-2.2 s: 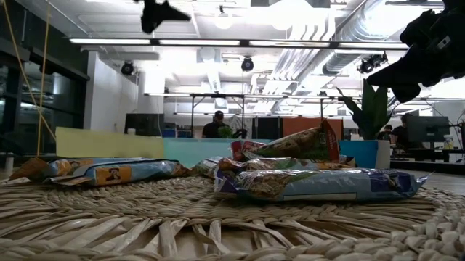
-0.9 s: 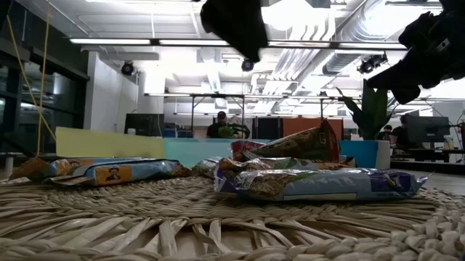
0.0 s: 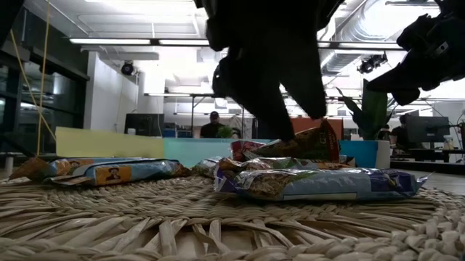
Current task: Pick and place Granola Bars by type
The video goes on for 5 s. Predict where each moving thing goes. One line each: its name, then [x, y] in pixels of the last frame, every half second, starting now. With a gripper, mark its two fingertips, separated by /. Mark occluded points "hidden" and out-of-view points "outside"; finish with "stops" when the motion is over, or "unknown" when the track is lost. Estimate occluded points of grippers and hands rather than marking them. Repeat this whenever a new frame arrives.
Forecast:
purple and blue granola bar: [320, 185] [320, 185] [320, 185] [331, 173] [342, 161] [347, 117] hidden hidden hidden hidden [118, 48]
robot's left gripper: [290, 139]/[319, 118] [309, 129]/[343, 104] [326, 148]/[360, 141] [317, 200]/[345, 220] [332, 195]/[348, 206] [355, 165]/[365, 168] outside outside outside outside [117, 10]/[122, 12]

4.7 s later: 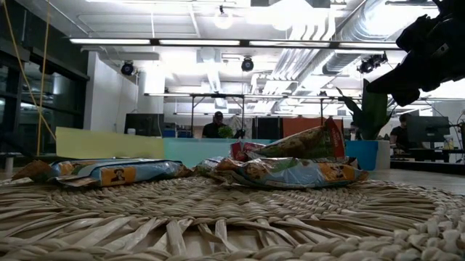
purple and blue granola bar: hidden [118, 48] [118, 94] [117, 122] hidden hidden hidden hidden hidden hidden hidden
robot's left gripper: outside [121, 50]/[126, 52] [121, 109]/[125, 110] [116, 135]/[120, 136] [119, 145]/[123, 146] [118, 152]/[123, 154] [115, 152]/[126, 156] [117, 136]/[131, 139] [153, 75]/[157, 58] [135, 50]/[143, 25] [116, 103]/[134, 95]

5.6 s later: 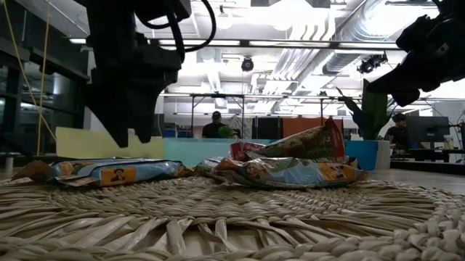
light blue Quaker granola bar: [120, 165] [120, 165] [120, 165] [124, 159] [134, 142] [144, 126] [209, 20] [200, 25] [209, 78] [199, 126] [192, 147]
robot's left gripper: [127, 147]/[147, 143] [133, 155]/[154, 152] [131, 169]/[150, 170] [135, 170]/[148, 170] [138, 170]/[145, 170] [164, 129]/[170, 128] [220, 21]/[226, 16] [204, 25]/[210, 21] [212, 80]/[218, 77] [196, 126]/[203, 124] [188, 146]/[196, 145]

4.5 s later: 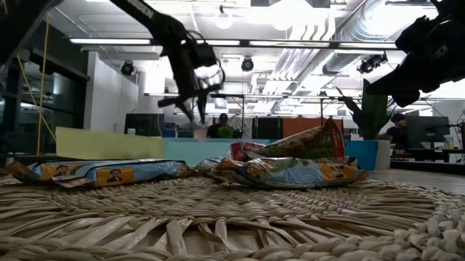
light blue Quaker granola bar: [199, 126] [192, 147] hidden hidden hidden hidden hidden hidden hidden hidden hidden
robot's left gripper: [196, 126]/[203, 124] [188, 146]/[196, 145] [185, 150]/[194, 150] [195, 112]/[204, 110] [178, 21]/[183, 12] [126, 10]/[134, 0] [121, 76]/[132, 64] [107, 111]/[120, 100] [111, 109]/[128, 90] [90, 145]/[116, 126] [109, 145]/[127, 140]

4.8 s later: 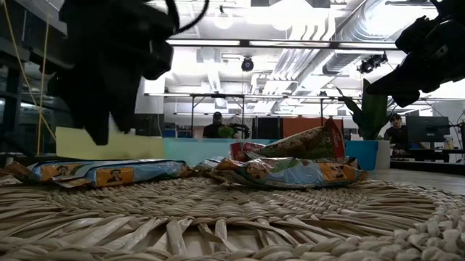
light blue Quaker granola bar: [76, 170] [76, 170] [77, 171] [76, 172] [76, 171] [77, 169] hidden hidden [214, 7] [210, 59] [203, 109]
light blue Quaker granola bar: [122, 173] [122, 173] [126, 173] [130, 174] stops
robot's left gripper: [105, 145]/[126, 133] [110, 156]/[128, 156] [109, 168]/[127, 171] [105, 175]/[125, 177] [99, 183]/[111, 185] [102, 169]/[109, 169] [184, 15]/[186, 0] outside outside [213, 69]/[218, 64] [201, 114]/[206, 112]

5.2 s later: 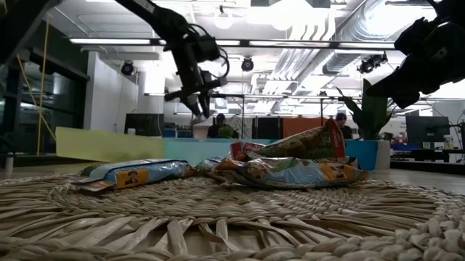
light blue Quaker granola bar: [200, 118] [204, 144] hidden hidden hidden hidden hidden hidden hidden hidden hidden
robot's left gripper: [201, 120]/[207, 119] [200, 147]/[206, 148] [196, 155]/[202, 156] [195, 154]/[210, 154] [203, 107]/[215, 104] [201, 55]/[211, 46] outside outside outside [126, 3]/outside [99, 69]/[115, 47]

